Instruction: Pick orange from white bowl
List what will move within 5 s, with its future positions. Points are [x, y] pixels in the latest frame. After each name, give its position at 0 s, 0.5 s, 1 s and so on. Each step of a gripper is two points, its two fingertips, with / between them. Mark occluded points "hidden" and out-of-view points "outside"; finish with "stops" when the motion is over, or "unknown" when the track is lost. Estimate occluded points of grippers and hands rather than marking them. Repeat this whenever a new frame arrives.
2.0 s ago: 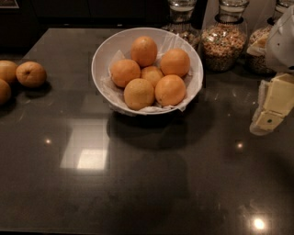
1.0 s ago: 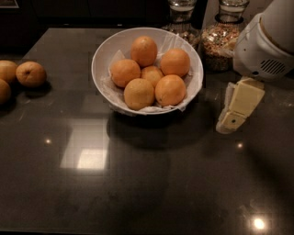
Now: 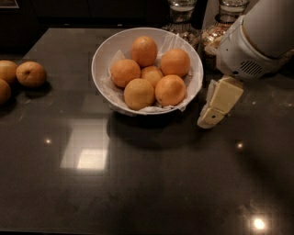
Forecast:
robot gripper: [204, 124]/[205, 50] [183, 116]/[196, 52] [170, 105]/[187, 53] [170, 104]/[187, 54] [167, 102]/[184, 56] [167, 97]/[177, 65] [165, 98]/[175, 66] [161, 100]/[170, 68] [159, 100]/[168, 69] [157, 100]/[166, 69] [155, 101]/[165, 69]

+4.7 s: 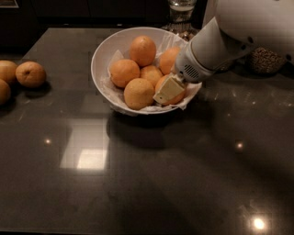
robot gripper: [156, 100]/[165, 70] [155, 101]/[165, 69] [154, 103]/[165, 68] [154, 103]/[165, 68] [156, 100]/[165, 71] [157, 100]/[165, 72] [158, 97]/[165, 74] [160, 94]/[165, 77] [164, 82]/[167, 73] [168, 61]/[169, 57] [167, 50]/[169, 47]

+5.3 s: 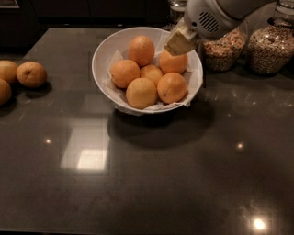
robot gripper: [166, 49]/[168, 45] [161, 60]/[170, 38] [157, 67]/[171, 33] [153, 72]/[172, 30] [146, 70]/[166, 27] [144, 66]/[164, 26] [139, 62]/[159, 26] [131, 57]/[150, 27] [127, 53]/[143, 29] [128, 52]/[141, 31] [128, 50]/[139, 32]

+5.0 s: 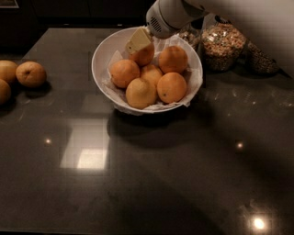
orange: [141, 50] [141, 50] [141, 50] [141, 50] [141, 50] [141, 50] [141, 50] [141, 50] [141, 50] [142, 49] [144, 44]
robot gripper: [128, 50]/[139, 32] [129, 51]/[139, 33] [129, 53]/[139, 35] [128, 55]/[139, 37] [127, 56]/[139, 37] [127, 56]/[139, 37] [127, 56]/[139, 37] [127, 56]/[139, 38] [127, 56]/[139, 38] [128, 54]/[140, 36] [130, 49]/[142, 30]

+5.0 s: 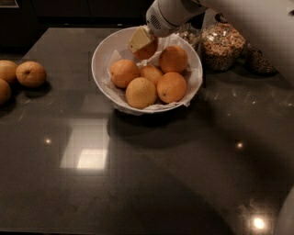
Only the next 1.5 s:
orange: [144, 44] [150, 29] [158, 28] [168, 37]
robot gripper: [130, 49]/[142, 30] [136, 36]/[148, 15] [145, 37]/[157, 13] [157, 51]/[167, 21]

